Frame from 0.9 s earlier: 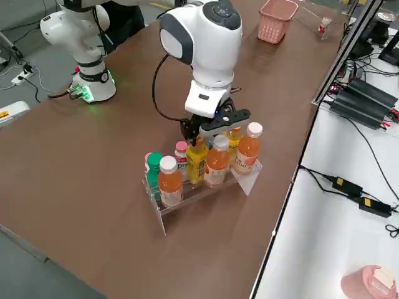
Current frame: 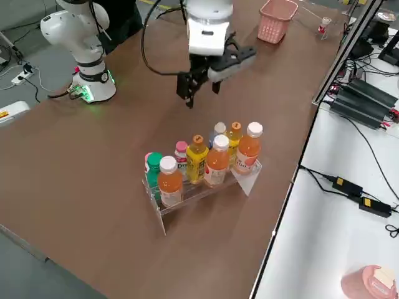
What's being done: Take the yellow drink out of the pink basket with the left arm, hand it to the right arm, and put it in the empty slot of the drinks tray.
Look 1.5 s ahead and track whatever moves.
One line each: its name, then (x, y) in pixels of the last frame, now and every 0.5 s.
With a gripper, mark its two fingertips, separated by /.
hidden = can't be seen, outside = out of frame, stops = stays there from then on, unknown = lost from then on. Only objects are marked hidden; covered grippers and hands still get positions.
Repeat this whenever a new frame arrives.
robot's right gripper: (191, 105)/(215, 91) (207, 44)/(224, 32) (201, 22)/(217, 10) (198, 26)/(215, 15)

